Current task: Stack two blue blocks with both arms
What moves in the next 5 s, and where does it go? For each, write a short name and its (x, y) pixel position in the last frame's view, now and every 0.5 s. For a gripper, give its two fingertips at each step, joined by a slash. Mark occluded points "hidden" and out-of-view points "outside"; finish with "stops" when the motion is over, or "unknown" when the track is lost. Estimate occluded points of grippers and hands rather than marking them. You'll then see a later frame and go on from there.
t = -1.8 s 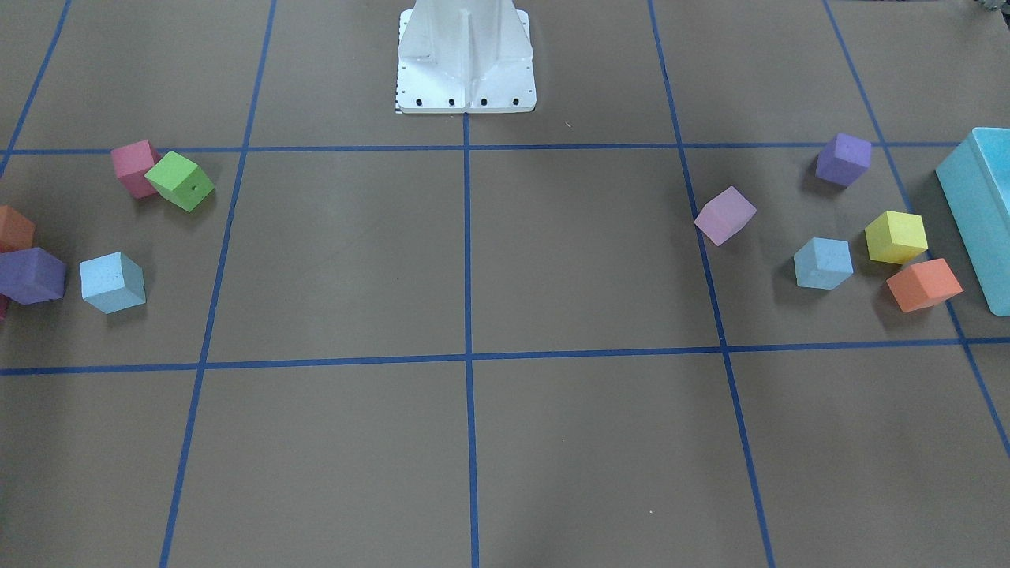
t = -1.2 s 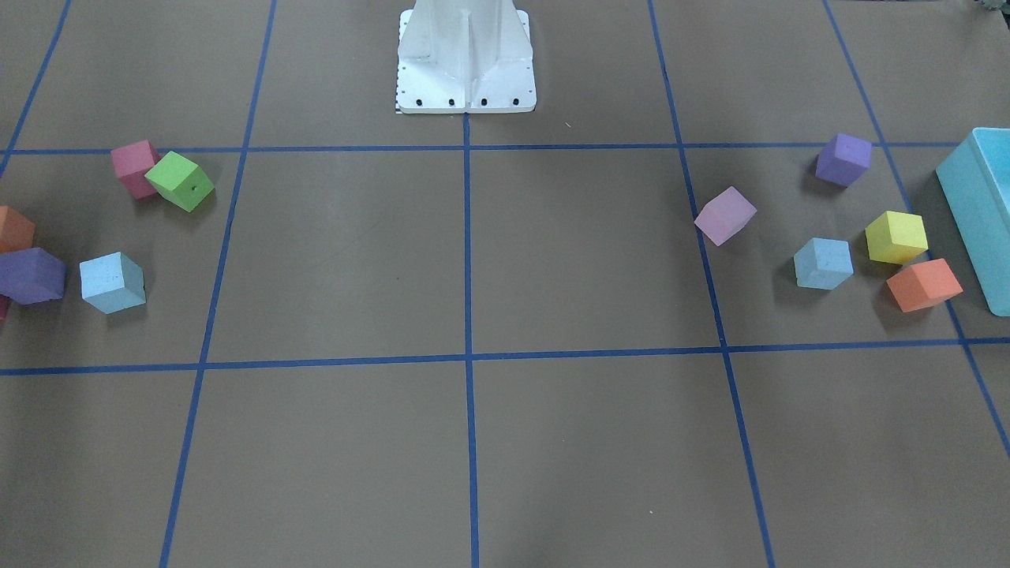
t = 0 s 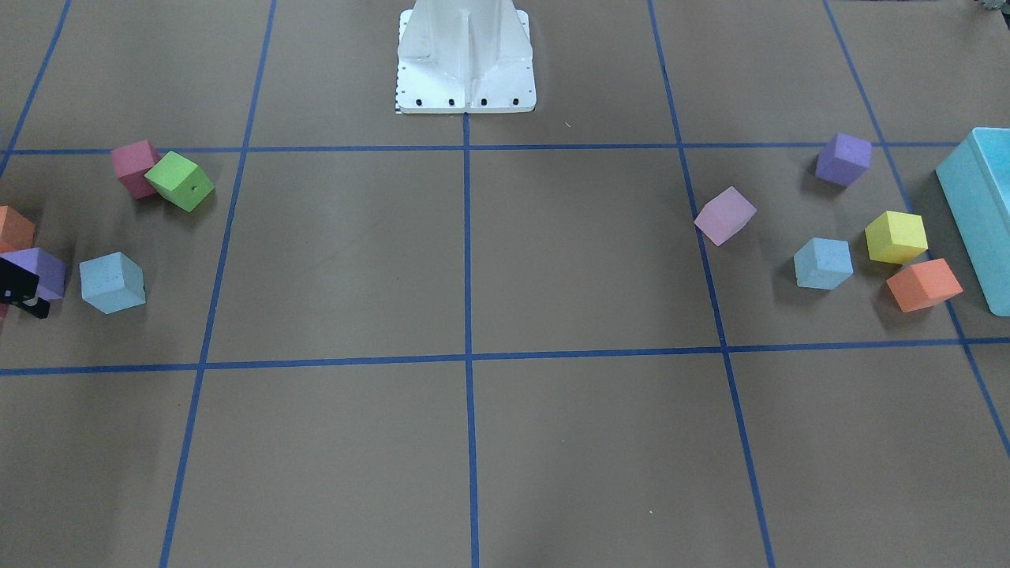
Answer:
light blue block: (112, 282) (112, 282) (112, 282) (113, 283) (115, 284) (114, 285) (113, 287) (128, 287) (234, 274) (340, 262) (435, 250)
robot's right gripper: (75, 298)/(8, 314) (127, 270)/(64, 285) (134, 260)/(72, 276) (143, 262)/(81, 281) (148, 268)/(87, 288) (145, 270)/(86, 290) (137, 282)/(97, 296) (144, 284)/(108, 298) (223, 283)/(181, 296) (376, 253)/(336, 259) (456, 250)/(422, 253)

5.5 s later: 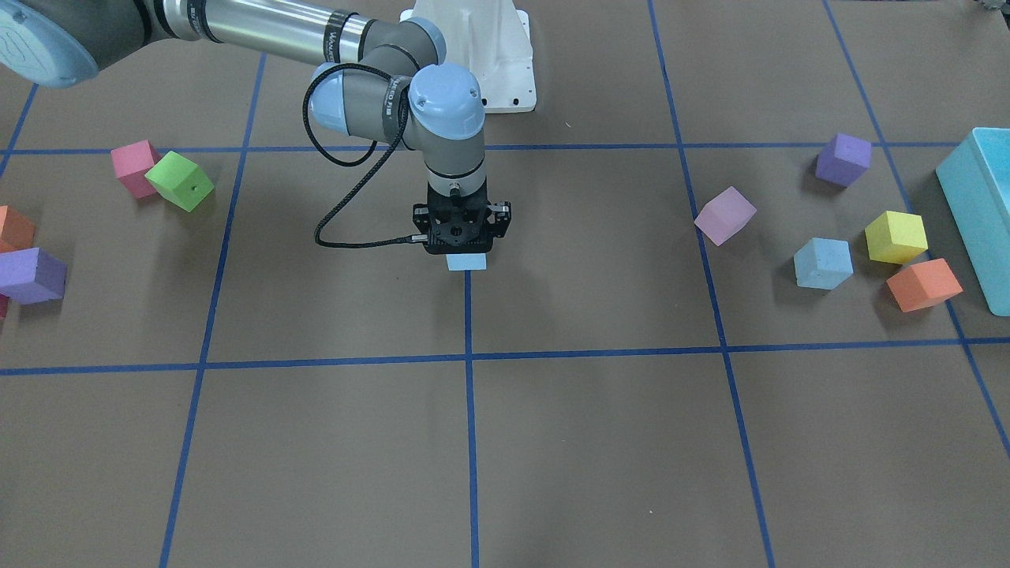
robot's left gripper: outside outside outside outside/(993, 263) (973, 294)/(910, 286) (910, 299)/(852, 293) (880, 286)/(827, 282) (857, 277)/(805, 274) (855, 271)/(804, 268) (847, 272)/(803, 269) (836, 274)/(806, 273)
robot's right gripper: (487, 250)/(454, 250) (488, 253)/(455, 253) (496, 253)/(443, 255) (441, 295)/(377, 300) (90, 388)/(1, 401) outside outside outside outside stops

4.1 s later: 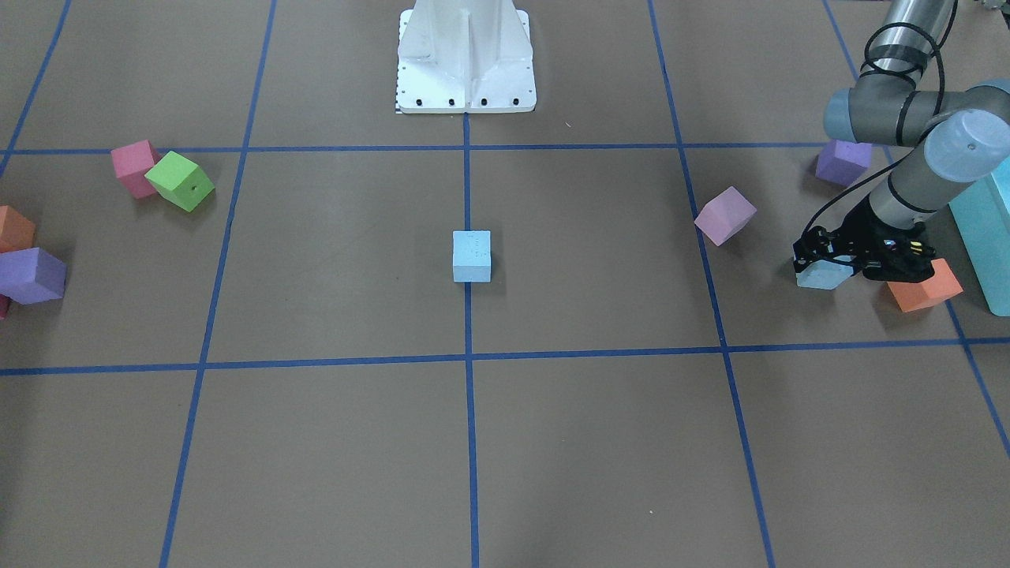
light blue block: (822, 263) (817, 265) (812, 267) (784, 265) (693, 252) (597, 240) (512, 235) (491, 240) (477, 243) stops
robot's left gripper: (854, 271)/(804, 268) (841, 273)/(806, 271) (835, 274)/(804, 273) (814, 275)/(783, 273) (726, 261)/(689, 264) (601, 236)/(563, 241) (524, 237)/(489, 243) (496, 247)/(460, 252) stops

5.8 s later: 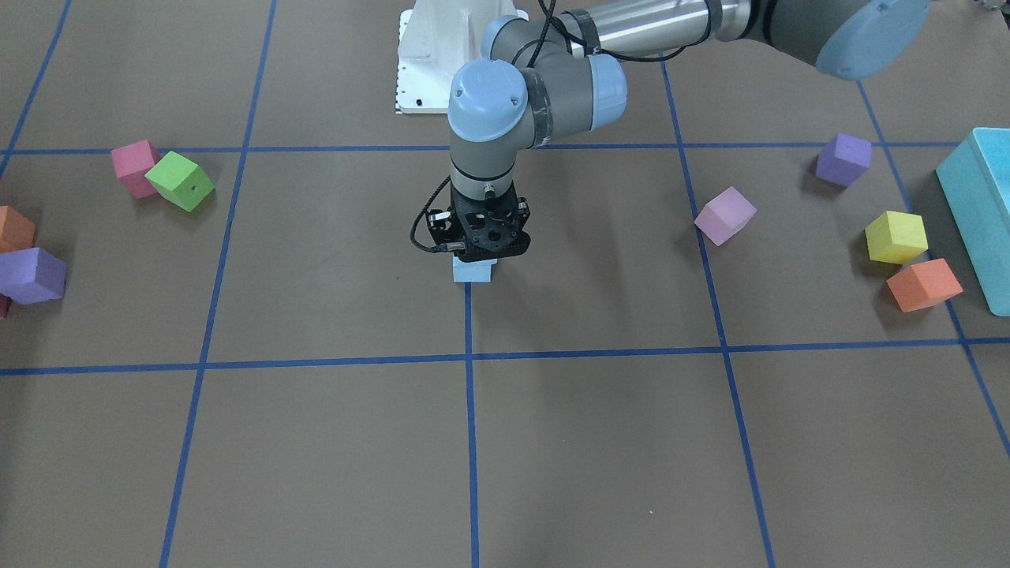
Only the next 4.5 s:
robot's left gripper: (496, 249)/(460, 254) (509, 241)/(453, 248) (555, 222)/(491, 224) (770, 264)/(698, 257) outside/(955, 259) outside outside outside stops

